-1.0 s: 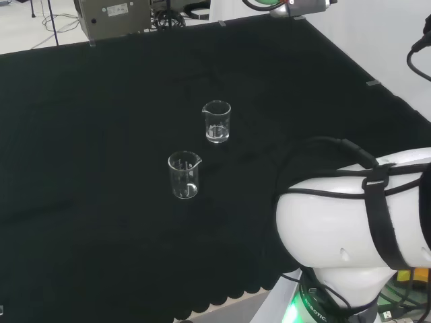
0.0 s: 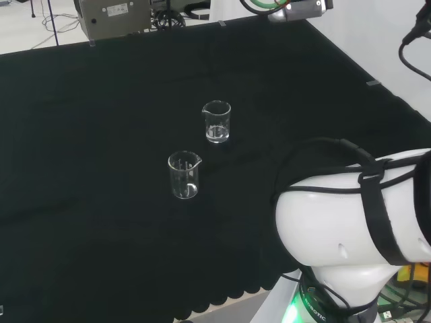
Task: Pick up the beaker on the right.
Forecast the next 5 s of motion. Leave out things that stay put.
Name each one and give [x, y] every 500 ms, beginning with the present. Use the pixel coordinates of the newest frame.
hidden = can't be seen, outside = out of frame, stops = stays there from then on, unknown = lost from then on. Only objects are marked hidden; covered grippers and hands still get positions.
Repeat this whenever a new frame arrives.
robot's hand: outside outside [241, 31] [241, 69] [231, 66] [228, 91] [226, 97] [224, 109] [219, 113] [215, 114] [212, 115]

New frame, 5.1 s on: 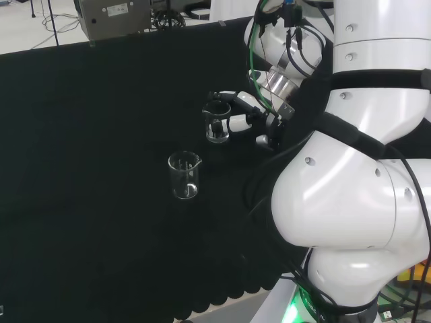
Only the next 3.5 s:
glass beaker with clear liquid: [217, 122] [217, 122] [216, 122] [218, 116] [219, 110] [221, 103] [226, 101] [232, 99]
robot's hand: [212, 115] [210, 114] [206, 115] [204, 116] [207, 122] [212, 101] [218, 90] [221, 98]

